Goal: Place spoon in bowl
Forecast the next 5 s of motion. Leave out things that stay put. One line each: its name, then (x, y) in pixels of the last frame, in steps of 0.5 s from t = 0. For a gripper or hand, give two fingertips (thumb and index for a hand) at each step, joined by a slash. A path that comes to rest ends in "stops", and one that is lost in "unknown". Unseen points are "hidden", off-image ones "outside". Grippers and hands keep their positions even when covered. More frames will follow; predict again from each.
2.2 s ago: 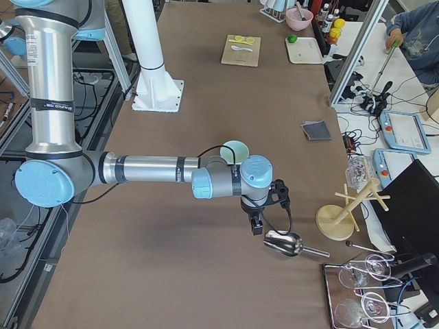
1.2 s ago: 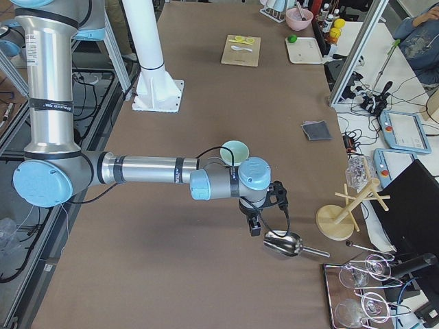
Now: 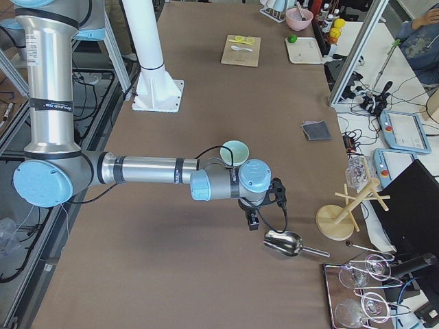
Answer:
pale green bowl: (235, 152) (235, 152) (235, 152) (235, 152) (235, 152) (234, 147) (234, 142) (233, 134) (231, 116) (228, 99) (227, 92)
right gripper: (254, 230)/(252, 226) (254, 215)/(252, 211) (254, 200)/(252, 196) (249, 186)/(248, 181) (244, 172)/(243, 166) (243, 164)/(242, 159) (243, 157)/(242, 153) (242, 148)/(241, 145) (238, 129)/(237, 126) (234, 109)/(234, 107) (232, 102)/(231, 100)
left gripper: outside outside (248, 21)/(248, 19) (248, 30)/(248, 27) (248, 40)/(248, 37) (247, 44)/(247, 41) (246, 47)/(246, 44) (245, 49)/(245, 47) stops
human hand on the left: (434, 19)/(438, 16) (433, 16)/(437, 12) (432, 12)/(436, 7) (432, 10)/(437, 5) (433, 9)/(438, 3) (433, 8)/(438, 2) (434, 7)/(438, 2) (434, 6)/(438, 1) (434, 6)/(438, 2) (434, 7)/(438, 2) (428, 15)/(432, 10)

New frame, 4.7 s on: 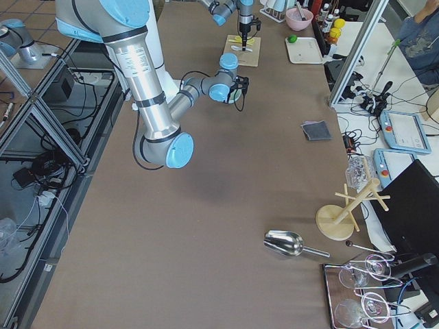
white spoon: (241, 49) (241, 48) (242, 50) (242, 56) (240, 60) (238, 63) (235, 71) (232, 85) (230, 90) stops
right gripper: (233, 104)/(233, 101) (232, 101)/(231, 99) (231, 101)/(230, 98) (233, 104)/(231, 100) (238, 115)/(237, 111) (244, 126)/(243, 122) (251, 151)/(250, 148) (258, 190)/(257, 186) (262, 225)/(260, 221) (263, 232)/(261, 228) (263, 232)/(262, 228)
left gripper: (244, 51)/(244, 49) (245, 50)/(245, 48) (245, 52)/(245, 50) (245, 58)/(245, 56) (243, 61)/(243, 60) (240, 65)/(240, 63) (241, 54)/(241, 52) (244, 31)/(244, 28) outside outside outside
human hand on the left: (434, 7)/(438, 2) (425, 19)/(429, 14) (411, 31)/(411, 26) (395, 41)/(387, 37) (395, 41)/(387, 39) (396, 42)/(387, 40) (396, 43)/(388, 43) (396, 45)/(388, 46) (396, 46)/(388, 48) (408, 35)/(403, 35) (422, 21)/(421, 19)

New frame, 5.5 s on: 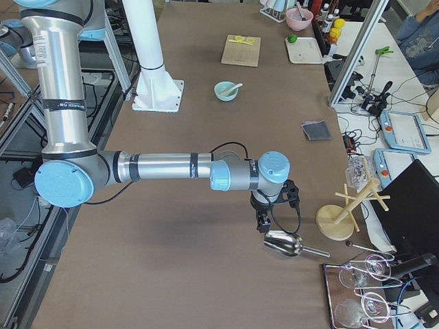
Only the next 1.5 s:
human hand on the left: (435, 8)/(438, 3) (421, 21)/(419, 18) (407, 33)/(400, 32) (393, 46)/(382, 46)

